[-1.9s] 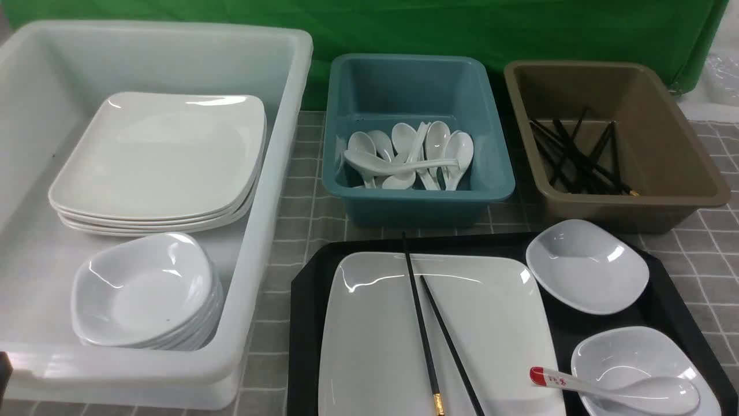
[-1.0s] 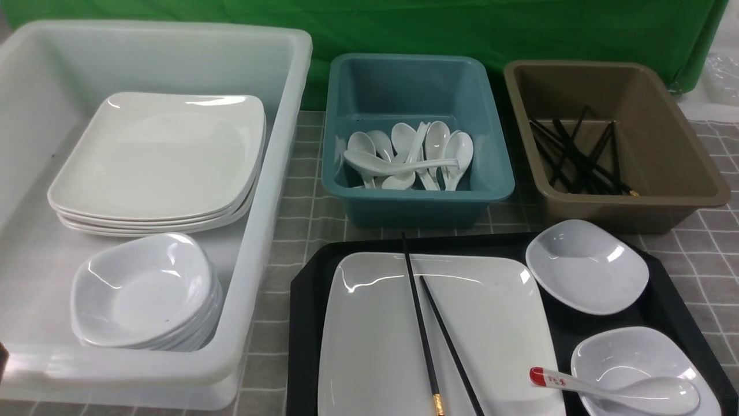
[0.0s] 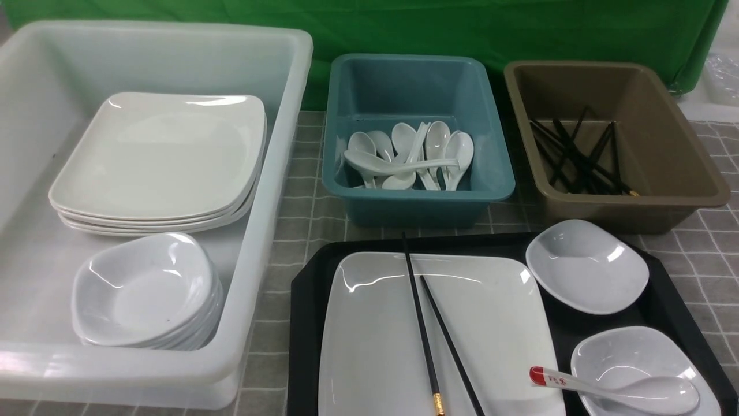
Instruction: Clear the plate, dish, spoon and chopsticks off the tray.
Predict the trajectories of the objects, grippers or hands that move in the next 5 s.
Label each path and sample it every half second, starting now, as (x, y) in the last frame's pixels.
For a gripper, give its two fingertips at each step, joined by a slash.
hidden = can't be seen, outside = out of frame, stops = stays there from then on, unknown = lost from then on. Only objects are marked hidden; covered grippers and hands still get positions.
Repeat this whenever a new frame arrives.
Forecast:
white spoon with red tip: (624, 392) (624, 392) (624, 392) (624, 392) (621, 393) (592, 362) (507, 188) (439, 124) hidden (418, 166) (418, 166)
black chopstick with gold band: (455, 352) (455, 352) (455, 352) (455, 352) (455, 352) (455, 352) (455, 352) (455, 352) (455, 352) (455, 352) (440, 356)
robot's left gripper: outside (121, 236)/(121, 236) (297, 328)/(297, 328) (360, 377)/(360, 377) (381, 345)/(381, 345) (395, 305)/(396, 305) (311, 18)/(311, 18) (294, 70)/(294, 70) (365, 245)/(366, 245) (425, 319)/(457, 328) (415, 329)/(464, 340)
robot's right gripper: outside outside (609, 359)/(611, 357) (522, 395)/(549, 356) (521, 391)/(532, 372) (518, 316)/(528, 300) outside (438, 14)/(473, 5) (690, 98)/(698, 95) outside outside

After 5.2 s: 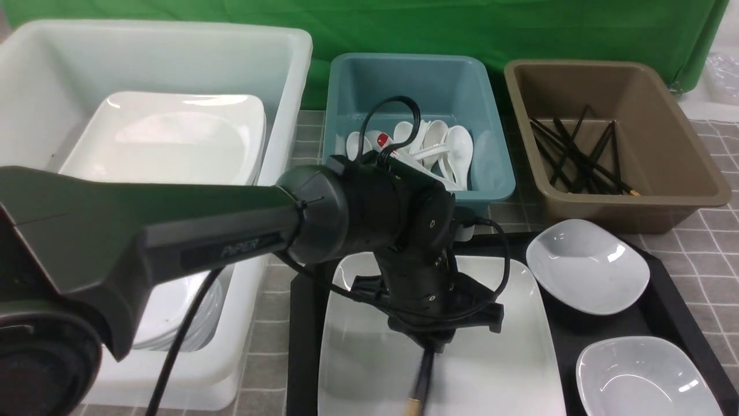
black chopstick with gold band: (432, 335) (448, 335) (485, 247) (522, 159) (559, 72) (558, 112) (557, 146) (561, 153) stops
black chopstick with gold band: (430, 358) (438, 355) (479, 269) (521, 184) (562, 98) (562, 128) (562, 153) stops
robot's left gripper: (429, 339)/(442, 342) (450, 336)/(453, 337) (517, 269)/(521, 270) (603, 85)/(606, 85) (570, 31)/(572, 30) (579, 58)/(583, 58) (560, 89)/(595, 98) (511, 149)/(521, 153) (413, 244)/(414, 244) (420, 328)/(420, 329) (433, 325)/(433, 326)
robot's right gripper: outside outside outside (725, 161)/(734, 158) (725, 161)/(734, 159) (719, 180)/(727, 177) (717, 174)/(726, 171) (718, 177)/(726, 174) outside outside outside

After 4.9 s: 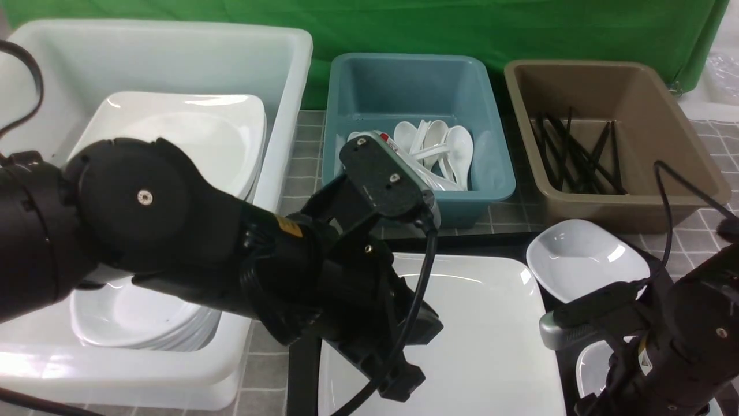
small white dish: (648, 388) (605, 322) (475, 165) (191, 193) (123, 277) (130, 290) (137, 285) stops
small white dish: (588, 267) (588, 267) (588, 267) (588, 267) (588, 267) (588, 267) (588, 267) (588, 267) (588, 267) (584, 239) (245, 104)
robot's left gripper: (433, 326)/(433, 326) (433, 306)/(433, 307) (204, 80)/(205, 81) outside outside (26, 79)/(27, 79) (360, 233)/(361, 233) (412, 269)/(413, 270) (402, 268)/(403, 269) (357, 200)/(358, 200) (9, 53)/(10, 53)
robot's right gripper: outside (610, 400)/(624, 392) (513, 161)/(519, 158) (127, 192)/(135, 186) (106, 268)/(130, 243) (218, 200)/(254, 153) (612, 164)/(617, 160) (567, 318)/(604, 291) (565, 320)/(589, 300) (557, 246)/(562, 242) (251, 125)/(257, 120)

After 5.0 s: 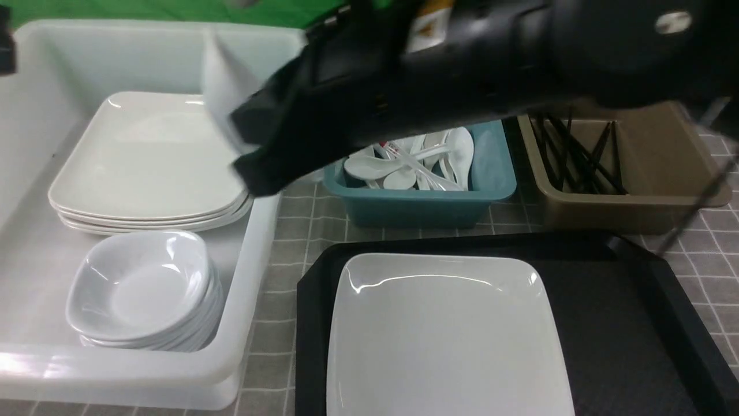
small white dish: (245, 104) (159, 232) (133, 280) stops
white square plate: (446, 346) (446, 346) (446, 346) (446, 346) (446, 346) (433, 349) (486, 294) (365, 69) (252, 92) (161, 115) (158, 137)
robot's left gripper: (9, 53)/(10, 53) outside (16, 85)/(17, 85) (294, 273)/(295, 273) (301, 270)/(302, 271) (311, 264)/(312, 265) (244, 186)/(245, 186) (23, 85)/(24, 85) (18, 81)/(19, 81) (17, 97)/(18, 97) (18, 97)/(19, 97)
robot's right gripper: (251, 125)/(257, 120) (95, 281)/(108, 265) (215, 211)/(244, 171) (616, 179)/(617, 179) (517, 273)/(553, 276) (498, 288)/(515, 287) (555, 188)/(560, 187) outside outside (234, 35)/(239, 34) (220, 42)/(248, 31)

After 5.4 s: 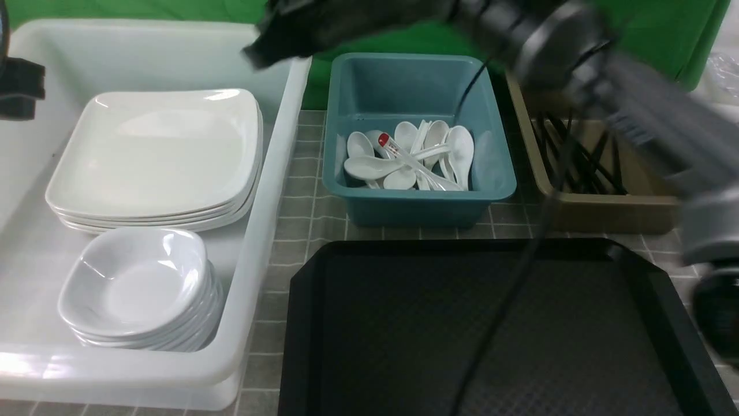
robot's left gripper: (25, 101)/(26, 101) (257, 161)/(258, 162) (253, 136)/(254, 137) (147, 231)/(148, 232) (142, 234)/(143, 235) (138, 239)/(139, 240) outside (3, 363)/(4, 363) stops
robot's right gripper: (273, 26)/(276, 24) outside outside outside outside outside outside outside outside outside outside

